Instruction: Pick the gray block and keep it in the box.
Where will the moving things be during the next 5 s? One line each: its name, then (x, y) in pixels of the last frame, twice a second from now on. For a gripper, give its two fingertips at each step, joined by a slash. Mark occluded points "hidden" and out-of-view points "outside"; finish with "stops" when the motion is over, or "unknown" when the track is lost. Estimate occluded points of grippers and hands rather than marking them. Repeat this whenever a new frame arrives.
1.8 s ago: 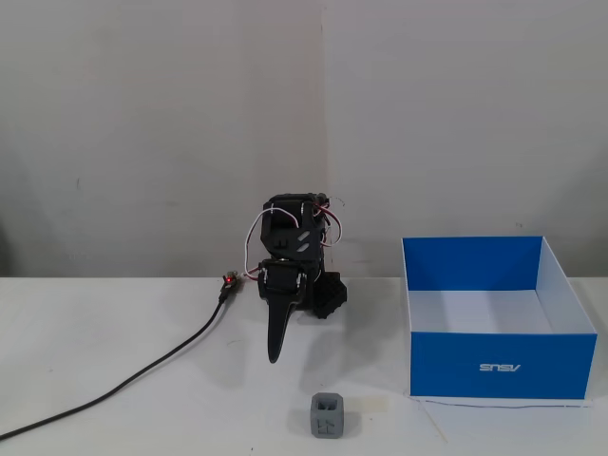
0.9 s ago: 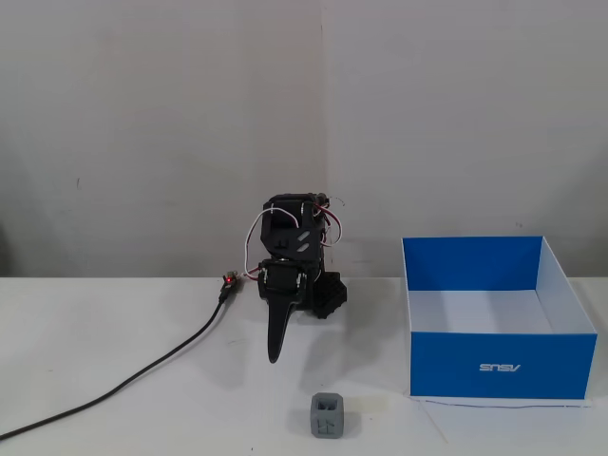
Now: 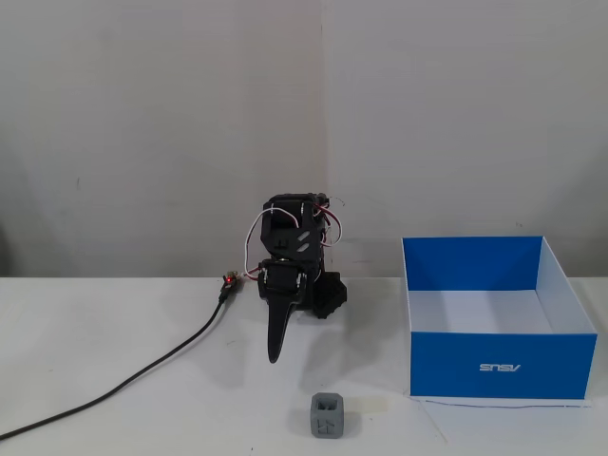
gripper: (278, 365)/(278, 365) (278, 365)/(278, 365) (278, 365)/(278, 365) (278, 365)/(278, 365) (278, 365)/(278, 365) (278, 365)/(278, 365) (278, 365)/(278, 365) (278, 365)/(278, 365) (289, 365)/(289, 365) (303, 364)/(303, 364) (299, 351)/(299, 351)

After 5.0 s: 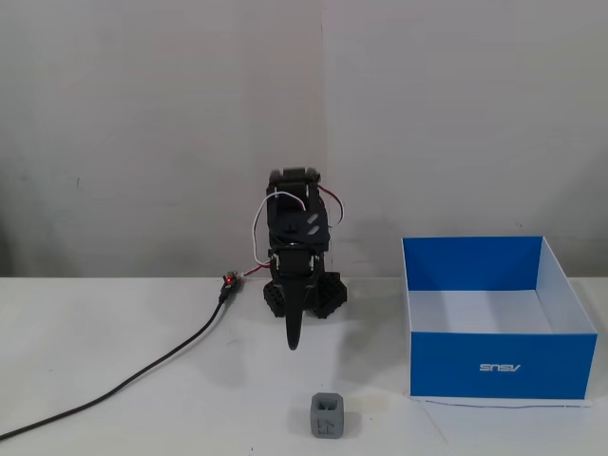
gray block: (327, 415) (327, 415) (327, 415) (327, 416) (328, 418) (327, 412) (362, 340) (455, 258) (483, 241) (475, 277) (468, 312)
gripper: (299, 351)/(299, 351) (317, 365)/(315, 371) (329, 385)/(324, 403) (328, 406)/(322, 428) (333, 413)/(329, 430) (334, 412)/(331, 424) (365, 344)/(365, 347) (448, 263)/(463, 259) (470, 244)/(491, 239) (464, 248)/(494, 243) (422, 276)/(422, 276)

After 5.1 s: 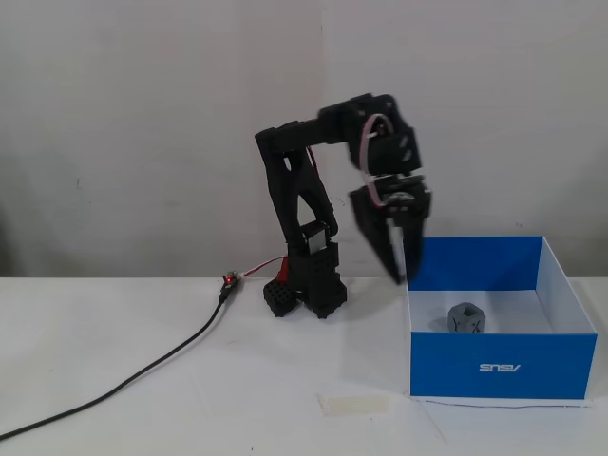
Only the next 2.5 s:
gripper: (405, 282)/(405, 282) (299, 328)/(299, 328) (275, 345)/(275, 345) (274, 353)/(274, 353) (276, 363)/(276, 363) (276, 363)/(276, 363)

